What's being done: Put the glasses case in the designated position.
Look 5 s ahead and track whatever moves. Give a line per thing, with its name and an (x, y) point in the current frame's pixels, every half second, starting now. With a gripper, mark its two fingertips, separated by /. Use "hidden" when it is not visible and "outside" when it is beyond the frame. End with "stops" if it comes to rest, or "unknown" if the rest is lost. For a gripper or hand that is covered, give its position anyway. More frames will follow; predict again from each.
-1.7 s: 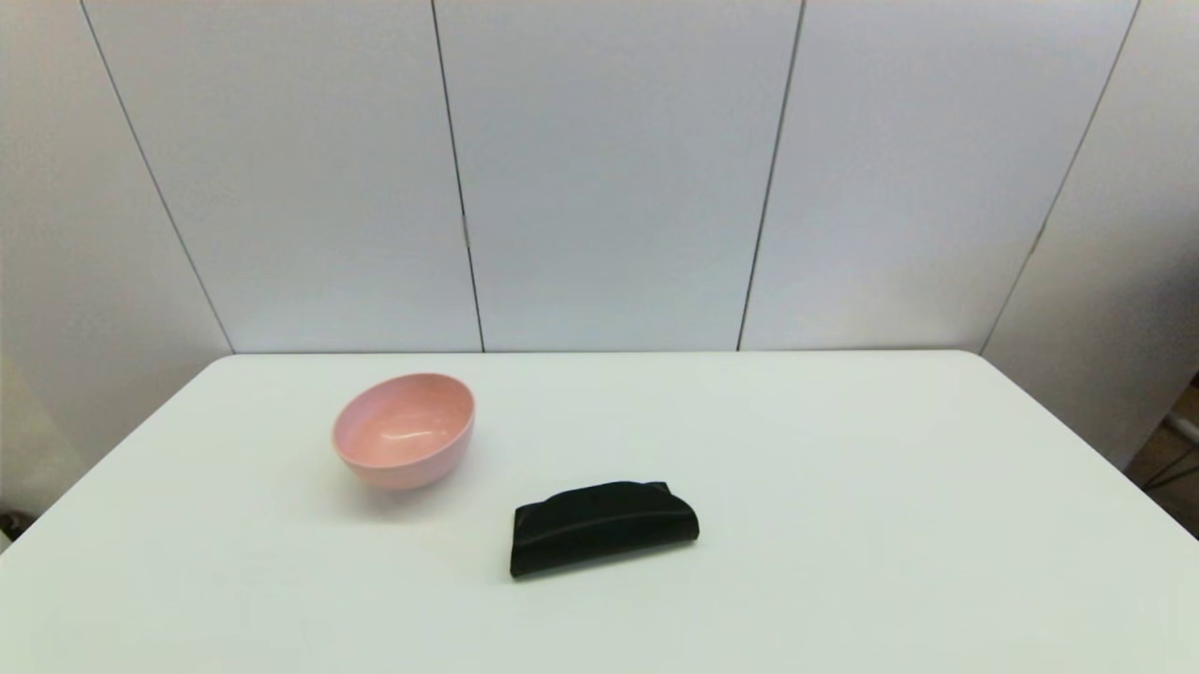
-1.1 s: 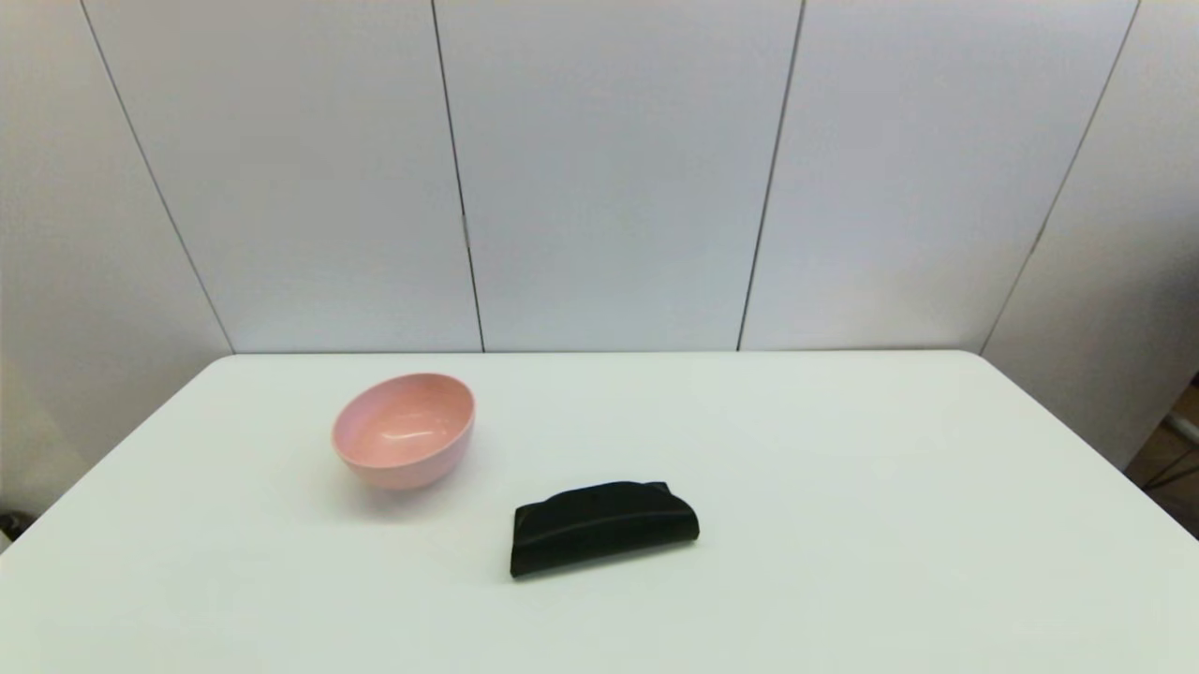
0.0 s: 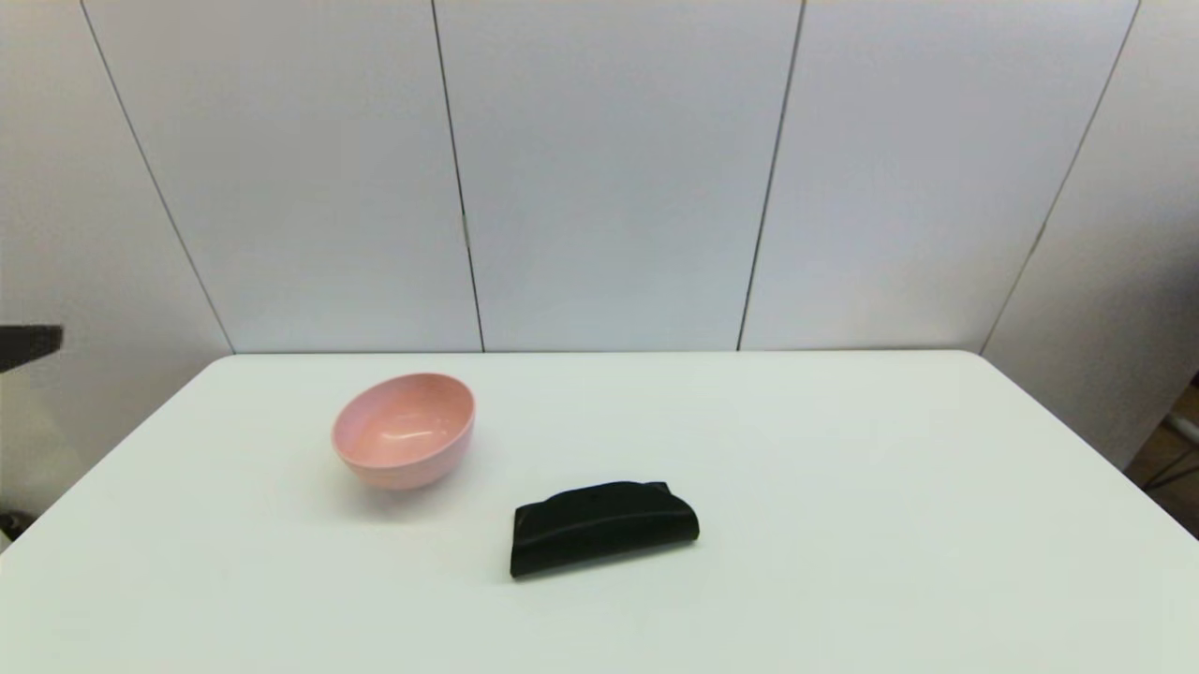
robot's left gripper: outside/(60, 323) (239, 218)/(288, 283) (366, 317)/(347, 401) (467, 373)/(457, 467) (505, 425)/(512, 517) (539, 462)/(560, 548) (558, 468)/(588, 543) (548, 479)/(578, 549) (545, 483)/(575, 552) (550, 501)/(567, 540) (550, 506)/(563, 537)

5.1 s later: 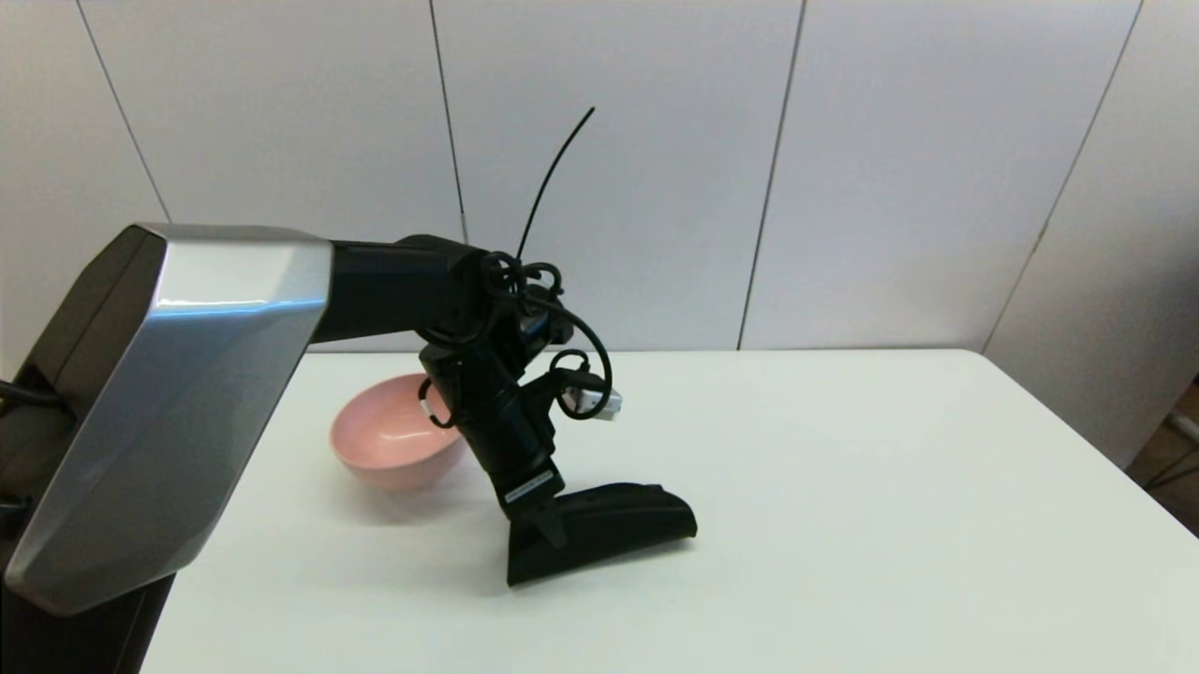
black glasses case: (599, 528) (596, 521) (593, 515) (591, 511) (584, 504) (577, 474) (568, 407) (554, 318) (518, 273) (482, 283) (467, 299)
robot's left gripper: (548, 506)/(561, 537) (546, 502)/(555, 524) (545, 499)/(553, 513) (545, 492)/(550, 502) (541, 481)/(544, 486) (534, 462)/(536, 467) (523, 401)/(526, 405) (511, 306)/(514, 310) (475, 251)/(478, 255) (436, 275)/(439, 279) (429, 292)/(432, 295)

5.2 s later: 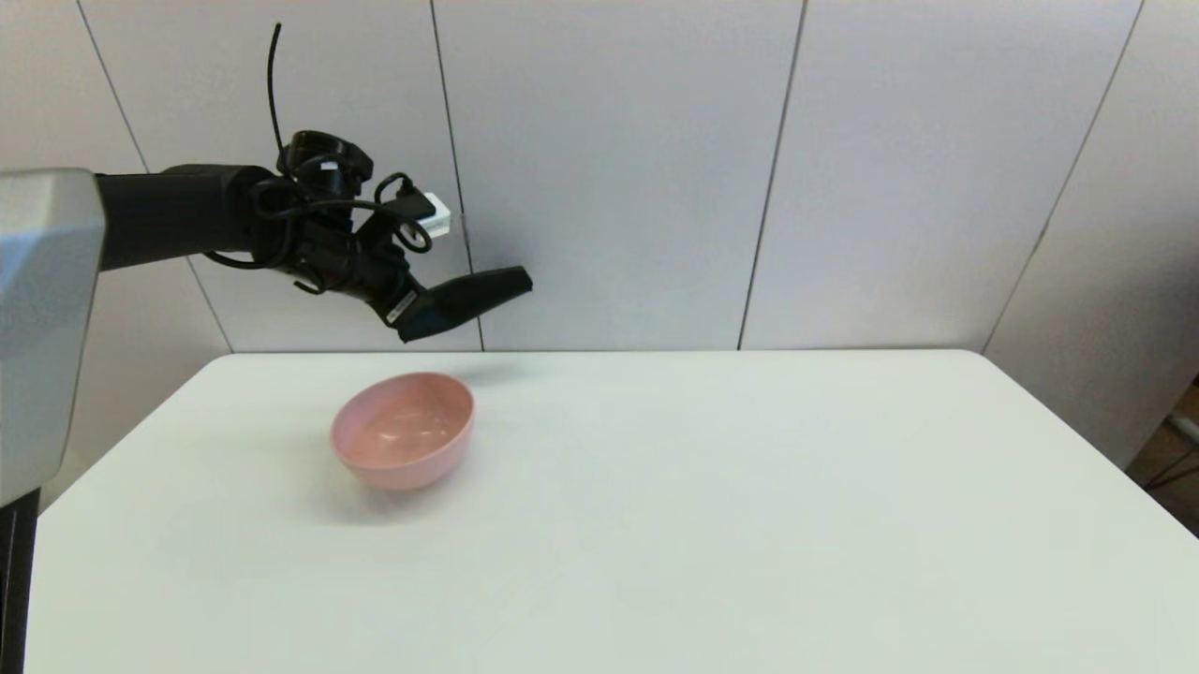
black glasses case: (465, 301) (452, 308) (453, 358) stops
robot's left gripper: (427, 291)/(430, 294) (414, 296)/(417, 300) (399, 290)/(419, 313) (377, 254)/(416, 293) (290, 226)/(353, 279) (54, 364)/(158, 437) outside/(32, 625) outside outside outside outside

